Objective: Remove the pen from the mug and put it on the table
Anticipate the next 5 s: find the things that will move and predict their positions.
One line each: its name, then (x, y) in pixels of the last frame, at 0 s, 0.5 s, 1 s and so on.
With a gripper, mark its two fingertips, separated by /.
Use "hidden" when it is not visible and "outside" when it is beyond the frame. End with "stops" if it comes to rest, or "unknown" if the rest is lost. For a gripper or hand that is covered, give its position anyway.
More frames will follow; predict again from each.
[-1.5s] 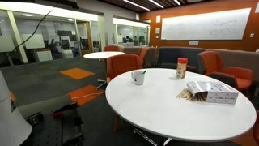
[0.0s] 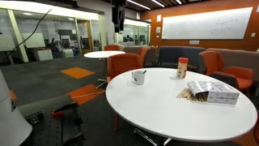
green marker pen: (140, 76) (140, 76) (140, 76) (140, 76) (140, 76) (140, 76) (140, 76) (140, 74) (139, 70) (139, 66) (139, 75)
gripper: (118, 34)/(121, 32) (122, 55)/(125, 50) (127, 66)/(130, 62) (128, 67)/(131, 63) (132, 70)/(134, 67) (136, 72)/(138, 69) (140, 74)/(141, 72) (142, 76)/(143, 74) (143, 76)/(143, 75) (142, 66)/(142, 66) (144, 73)/(144, 73)

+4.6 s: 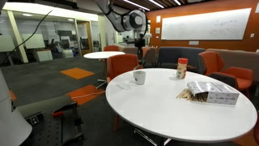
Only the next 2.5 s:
green marker pen: (139, 66) (139, 77) (139, 88) (138, 94) (138, 99) (138, 99)
gripper: (141, 64)/(141, 64) (145, 77)/(145, 77) (140, 89)/(140, 88) (140, 91)/(141, 89) (144, 80)/(142, 75) (139, 67)/(136, 63)

